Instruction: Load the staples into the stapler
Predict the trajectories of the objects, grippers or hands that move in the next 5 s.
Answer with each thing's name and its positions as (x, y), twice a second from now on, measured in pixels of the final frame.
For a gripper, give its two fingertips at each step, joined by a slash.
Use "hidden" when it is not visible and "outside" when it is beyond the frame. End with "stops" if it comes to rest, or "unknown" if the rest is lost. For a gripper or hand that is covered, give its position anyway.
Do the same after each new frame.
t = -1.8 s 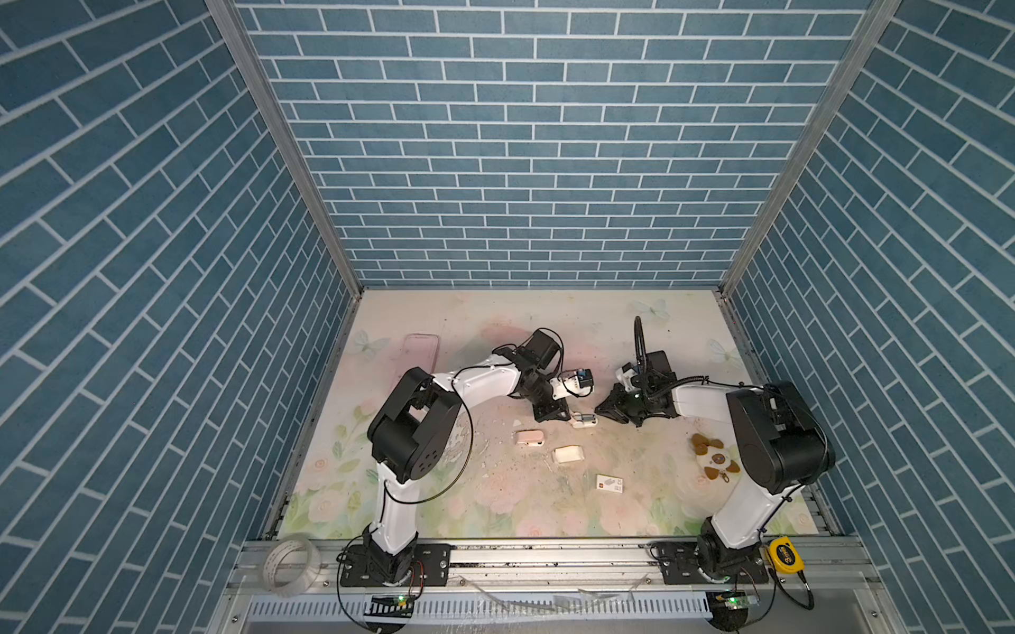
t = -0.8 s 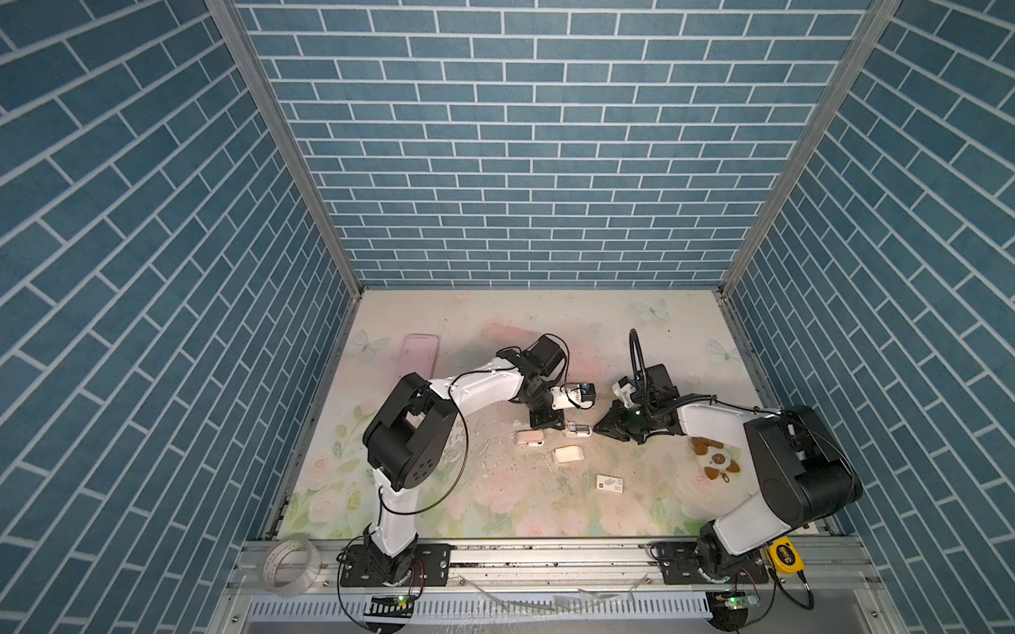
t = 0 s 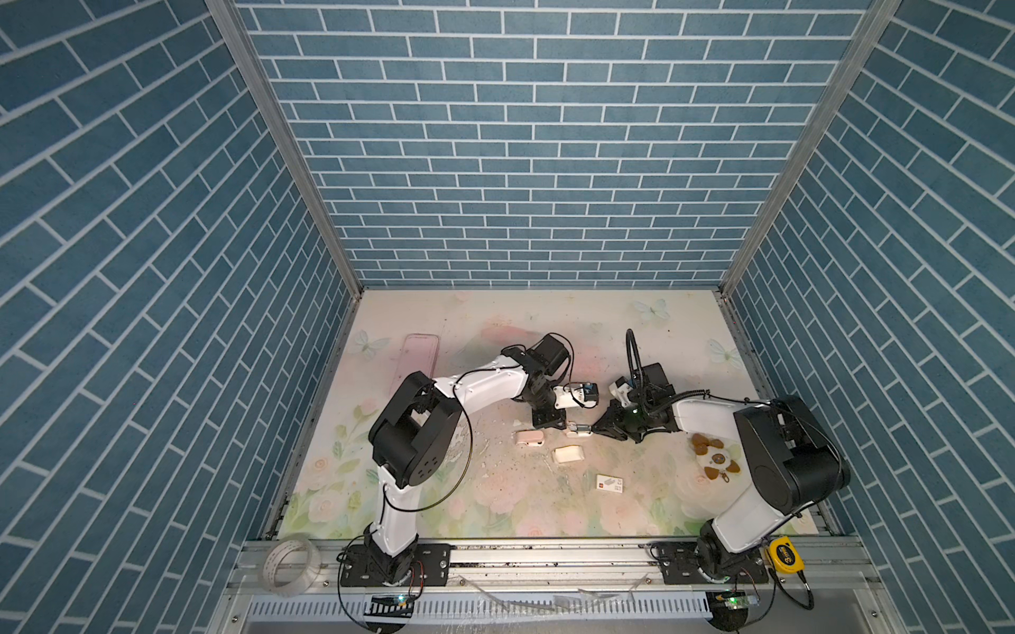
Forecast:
robot's left gripper: (563, 419)/(564, 427) (565, 419)/(566, 427) (569, 419)/(570, 427) (577, 419)/(578, 428) (580, 420)/(581, 428) (583, 423)/(584, 431) stops
robot's right gripper: (591, 430)/(593, 430) (591, 430)/(592, 430) (592, 429)/(592, 430) (593, 428)/(593, 428) (603, 428)/(603, 428) (624, 429)/(625, 429) (650, 437)/(651, 438) (655, 444)/(655, 444) stops

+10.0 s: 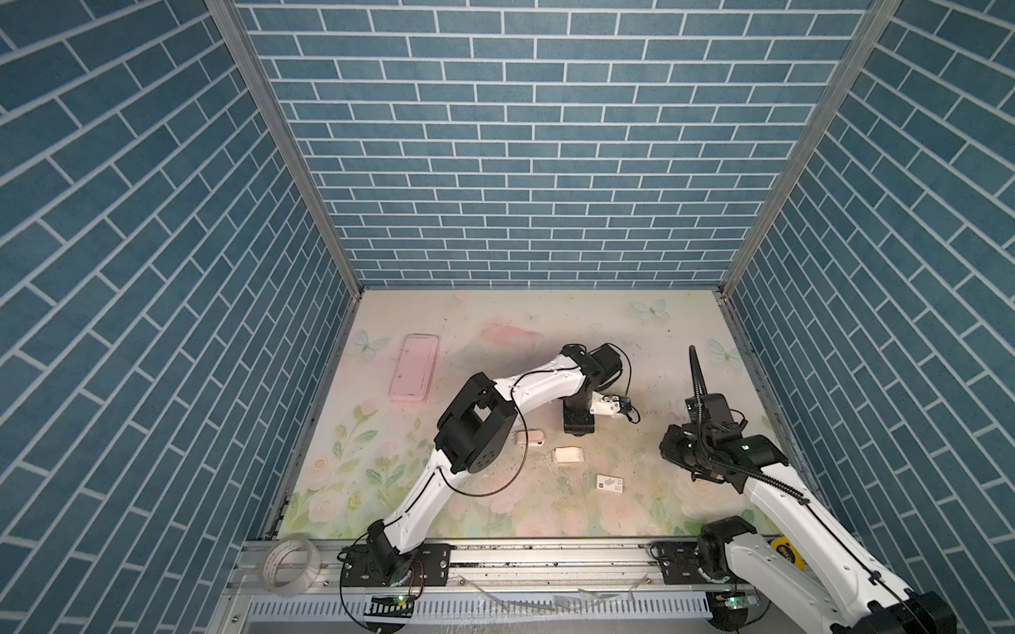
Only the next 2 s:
robot's left gripper: (577, 409)/(578, 434) (574, 385)/(578, 424) (505, 358)/(524, 393) (417, 371)/(452, 384) (407, 376)/(442, 381)
robot's right gripper: (662, 446)/(668, 449) (659, 416)/(680, 423) (664, 394)/(706, 396) (678, 386)/(719, 391) (684, 376)/(723, 382)

